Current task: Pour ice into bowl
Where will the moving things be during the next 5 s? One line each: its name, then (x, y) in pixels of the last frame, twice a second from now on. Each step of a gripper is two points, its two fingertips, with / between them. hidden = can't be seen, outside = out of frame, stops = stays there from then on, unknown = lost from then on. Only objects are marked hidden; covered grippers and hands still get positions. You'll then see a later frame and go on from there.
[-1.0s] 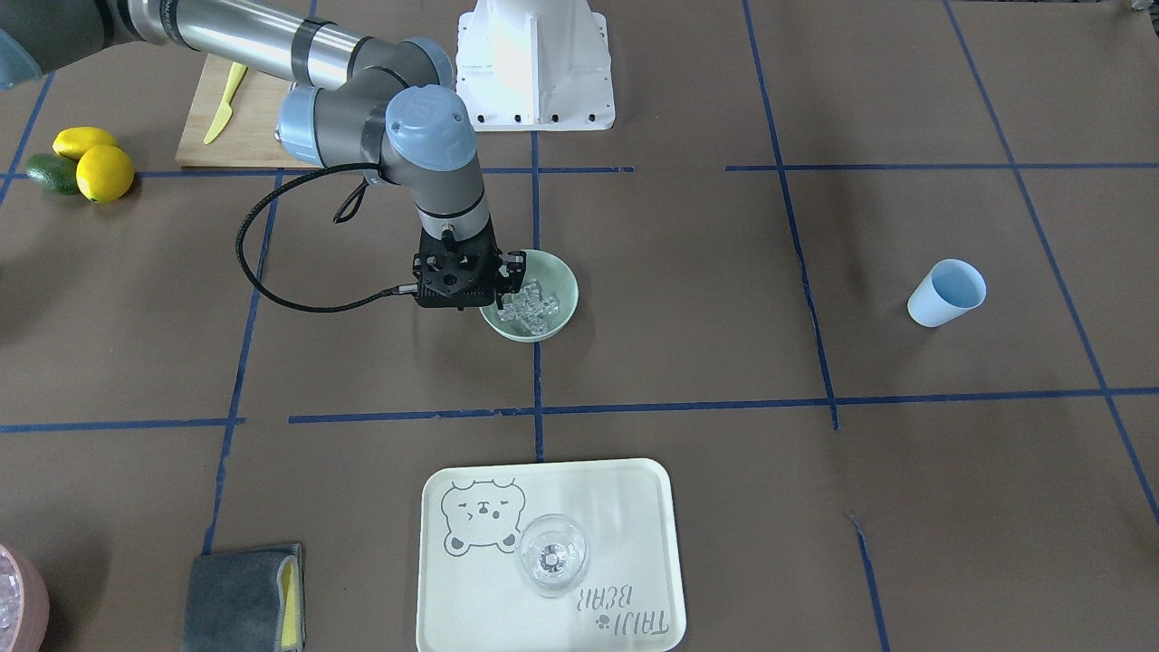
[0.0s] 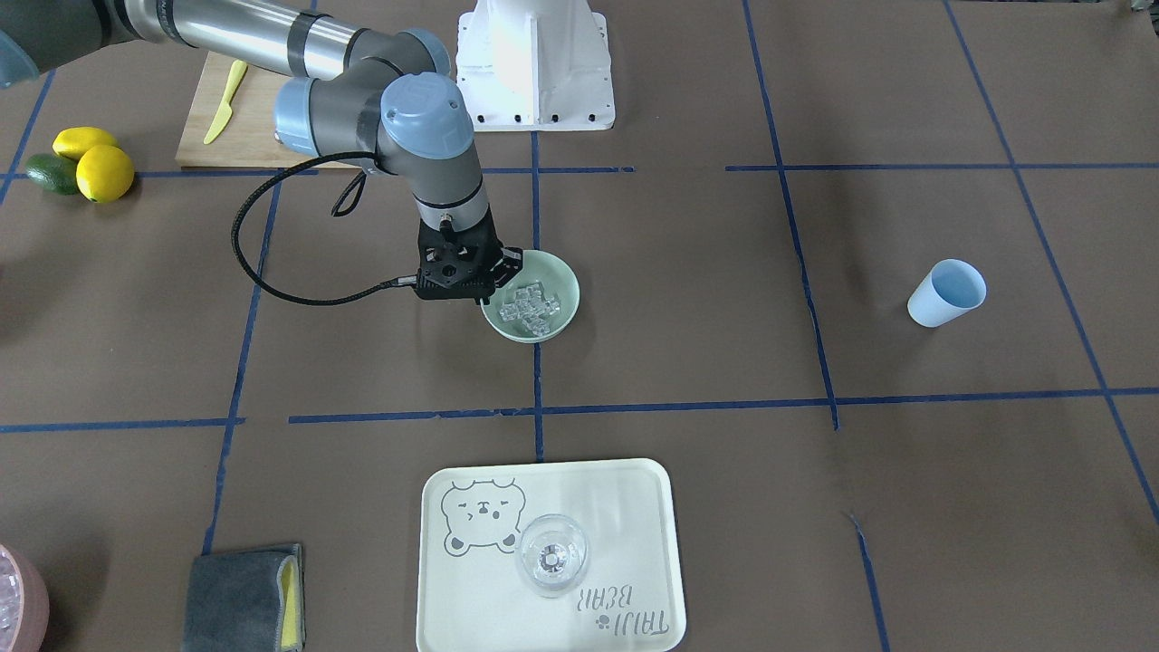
green bowl with ice: (529, 297) (466, 288) (403, 278) (303, 270) (218, 273) (198, 288) stops
robot's right gripper: (485, 303)/(483, 303) (476, 284)/(473, 284) (375, 278)/(372, 278) (226, 283)/(223, 283) (161, 278)/(158, 278) (150, 298)/(148, 299) (155, 304)/(141, 307) (100, 304)/(41, 315) outside outside outside

